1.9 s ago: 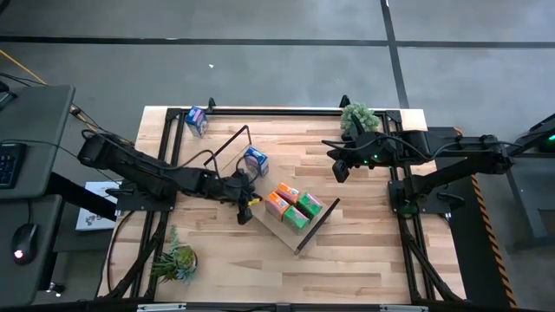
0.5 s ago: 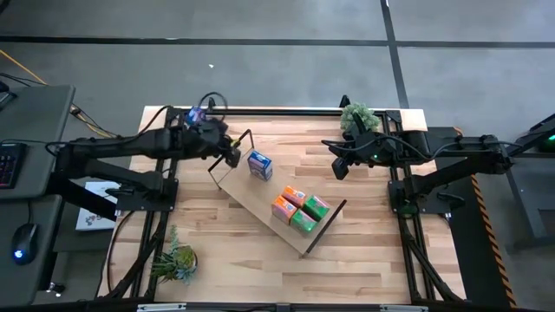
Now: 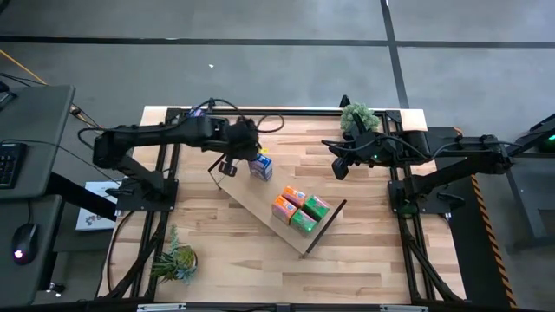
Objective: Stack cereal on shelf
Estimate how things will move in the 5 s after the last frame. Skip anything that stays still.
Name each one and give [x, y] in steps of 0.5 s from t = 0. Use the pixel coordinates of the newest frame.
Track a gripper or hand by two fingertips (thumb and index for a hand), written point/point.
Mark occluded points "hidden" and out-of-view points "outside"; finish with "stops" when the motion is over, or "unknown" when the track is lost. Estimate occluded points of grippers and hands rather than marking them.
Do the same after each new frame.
blue cereal box: [260, 166] [260, 166] [261, 166] [262, 168] [265, 170] [268, 173] stops
robot's left gripper: [247, 150]/[247, 150] [253, 150]/[253, 150] [250, 148]/[250, 148] [251, 153]/[251, 153] [254, 158]/[254, 158] [260, 164]/[260, 164] [262, 157]/[262, 157] [243, 118]/[243, 118] [188, 101]/[195, 104] [185, 103]/[202, 107] [184, 113]/[200, 115]

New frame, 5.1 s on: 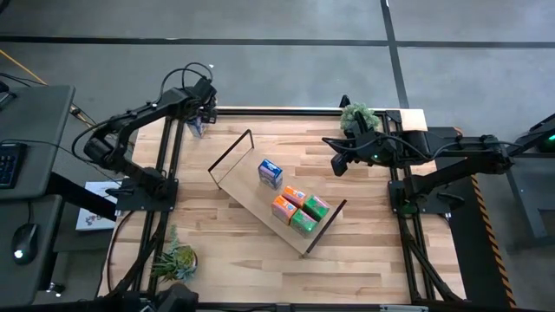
blue cereal box: [197, 122] [197, 121] [202, 115] [230, 123] [247, 178] [253, 194] [260, 190] [264, 188] stops
robot's left gripper: [184, 113]/[201, 116] [189, 119]/[203, 122] [194, 111]/[200, 112] [221, 114]/[224, 120] [237, 182]/[234, 192] [253, 190]/[248, 197] [260, 189]/[255, 196] [262, 188]/[257, 195] [264, 186]/[256, 196] [268, 179]/[260, 191] [247, 140]/[250, 153]

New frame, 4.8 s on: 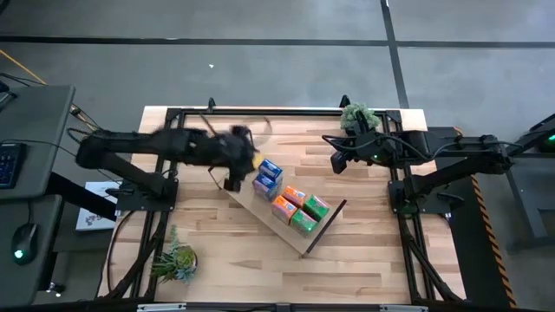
robot's left gripper: [260, 155]/[257, 171] [224, 134]/[224, 135] [212, 156]/[212, 156] [208, 162]/[208, 162] [213, 167]/[213, 167] [213, 167]/[213, 167] stops
robot's right gripper: [330, 142]/[330, 142] [330, 142]/[330, 142] [321, 141]/[321, 141] [317, 151]/[317, 151] [324, 160]/[324, 160] [351, 168]/[351, 168] [357, 172]/[357, 172] [348, 177]/[348, 177] stops

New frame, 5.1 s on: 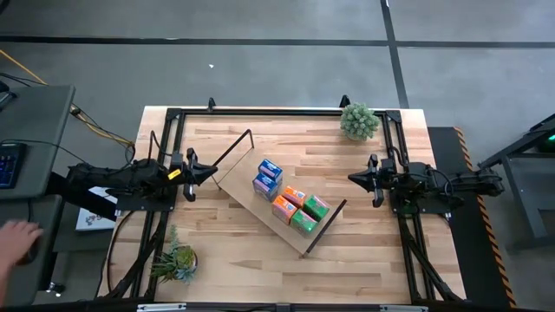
human hand: [1, 234]/[14, 221] [2, 246]/[23, 220] [3, 251]/[23, 224] [3, 253]/[21, 227] outside outside outside outside outside [1, 244]/[16, 230] [2, 253]/[18, 231]
robot's left gripper: [217, 170]/[217, 170] [217, 171]/[217, 171] [217, 171]/[217, 171] [217, 171]/[217, 171] [217, 171]/[217, 171] [217, 171]/[217, 171] [217, 170]/[217, 171] [218, 184]/[218, 185] stops

